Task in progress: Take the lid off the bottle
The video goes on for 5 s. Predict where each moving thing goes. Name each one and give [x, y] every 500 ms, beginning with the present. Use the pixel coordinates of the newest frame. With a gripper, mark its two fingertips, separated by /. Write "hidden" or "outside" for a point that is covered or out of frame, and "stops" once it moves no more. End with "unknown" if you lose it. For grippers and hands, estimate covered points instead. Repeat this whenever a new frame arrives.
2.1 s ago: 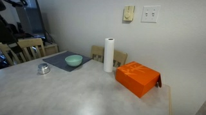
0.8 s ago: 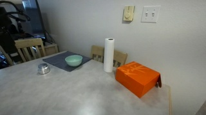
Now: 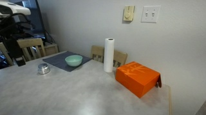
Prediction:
gripper: [23, 64]/[18, 57] [26, 62]/[19, 59] [32, 57]/[22, 56] [38, 59]/[26, 59] [41, 58]/[29, 59] [44, 59]/[32, 59] [45, 60]/[34, 59] [48, 62]/[37, 62] [47, 64]/[36, 64] [49, 62]/[39, 63] [49, 65]/[39, 64]

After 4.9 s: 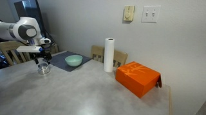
gripper: [49, 64]/[39, 63] [49, 67]/[39, 66] [48, 67]/[38, 66] [48, 66]/[38, 66] [47, 64]/[38, 63] [44, 64]/[36, 63] [42, 65]/[34, 63] [43, 64]/[35, 62] [43, 64]/[36, 61] [44, 64]/[37, 62] [44, 66]/[37, 64]

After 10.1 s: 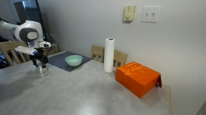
silver metal lid: [40, 65] [40, 65] [40, 65] [41, 64] [41, 62] [42, 60] [47, 58] [48, 64] [49, 71] [50, 74] [51, 76]
gripper: [45, 67]/[36, 65] [46, 67]/[38, 65] [45, 67]/[38, 65] [45, 66]/[39, 65] [45, 65]/[39, 64] [46, 59]/[41, 59] [51, 57]/[45, 57] [56, 65]/[51, 64] [54, 71]/[49, 70] [54, 77]/[48, 75] [55, 78]/[49, 76]

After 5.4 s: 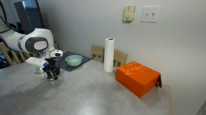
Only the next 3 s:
gripper: [56, 79]/[50, 77] [57, 79]/[50, 77] [57, 79]/[50, 77] [58, 79]/[50, 76] [56, 73]/[47, 71] [51, 60]/[44, 61] unknown

